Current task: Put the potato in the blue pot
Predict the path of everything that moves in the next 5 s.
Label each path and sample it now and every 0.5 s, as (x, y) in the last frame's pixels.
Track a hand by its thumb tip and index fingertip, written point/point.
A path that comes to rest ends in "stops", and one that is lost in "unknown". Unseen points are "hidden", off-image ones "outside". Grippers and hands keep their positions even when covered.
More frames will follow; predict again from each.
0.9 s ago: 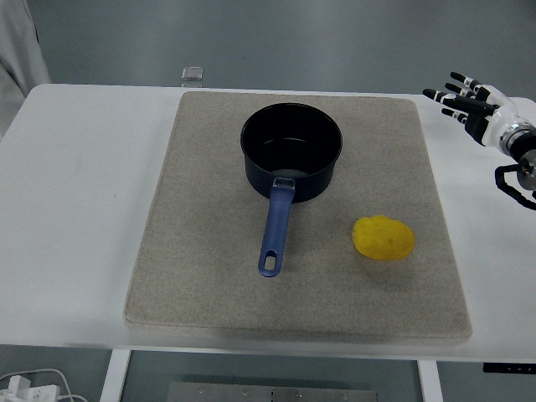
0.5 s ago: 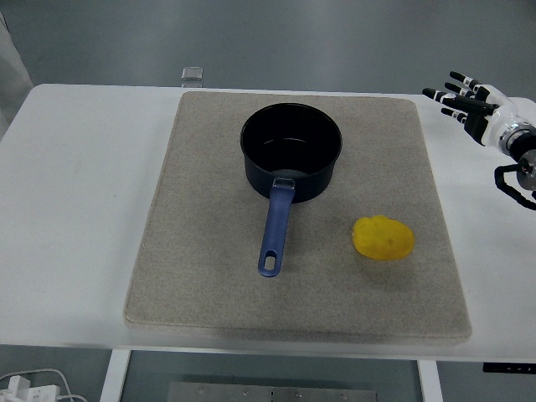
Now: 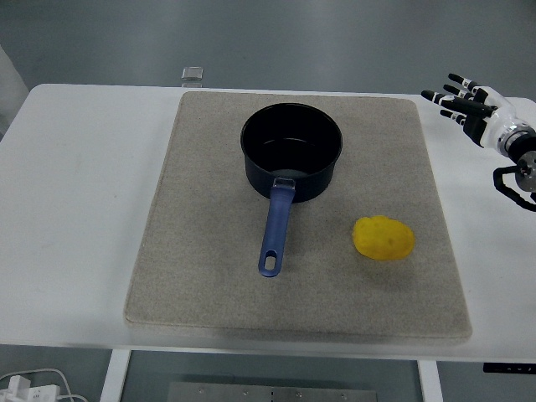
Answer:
black and white robot hand: (422, 94)/(450, 75) (429, 87)/(456, 69) (427, 86)/(456, 67) (423, 83)/(451, 63) (428, 86)/(455, 47) (428, 151)/(436, 94) (419, 221)/(408, 155) (404, 267)/(387, 201) (389, 265)/(374, 199) (381, 263)/(366, 203) (380, 262)/(363, 211)

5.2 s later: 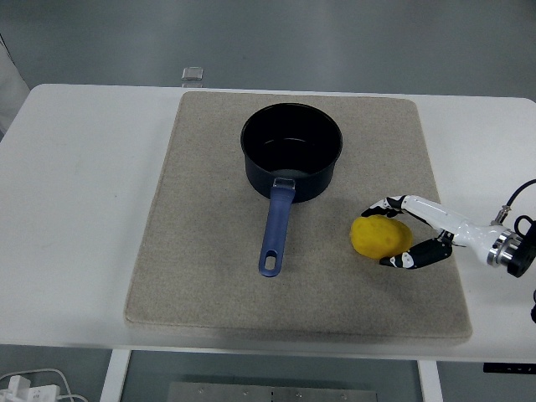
yellow potato: (381, 237) (384, 234) (401, 205) (428, 156) (432, 119) (316, 108) (294, 132) (290, 145) (289, 151) (287, 160) (287, 160)
black and white robot hand: (380, 262)/(363, 215) (383, 259)/(365, 213) (400, 229)/(383, 182) (426, 181)/(410, 133) (428, 144)/(413, 94) (318, 130)/(298, 84) (296, 153)/(278, 111) (290, 165)/(276, 124) (292, 160)/(279, 112) (297, 149)/(286, 91) (336, 83)/(347, 24)

